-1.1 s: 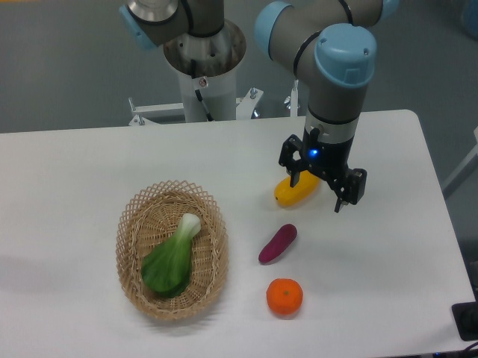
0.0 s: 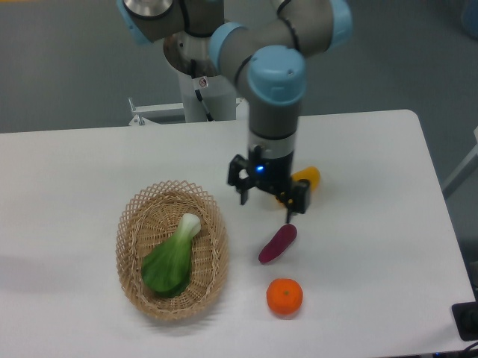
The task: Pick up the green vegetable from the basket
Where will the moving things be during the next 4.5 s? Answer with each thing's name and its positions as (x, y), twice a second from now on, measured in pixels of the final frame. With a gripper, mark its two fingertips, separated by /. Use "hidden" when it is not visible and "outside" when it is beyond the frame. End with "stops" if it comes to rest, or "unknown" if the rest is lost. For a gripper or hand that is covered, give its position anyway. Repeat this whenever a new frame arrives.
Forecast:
green bok choy: (171, 260) (171, 260) (171, 260) (171, 260) (171, 260) (171, 262) (173, 266) (178, 270) (215, 271) (278, 251)
gripper: (289, 219)/(247, 203) (229, 224)/(191, 208) (197, 239)/(163, 221) (201, 239)/(168, 222) (200, 239)/(168, 221) (196, 238)/(180, 229) (195, 237)/(181, 230) (200, 243)/(186, 236) (238, 241)/(222, 236) (308, 220)/(293, 214)

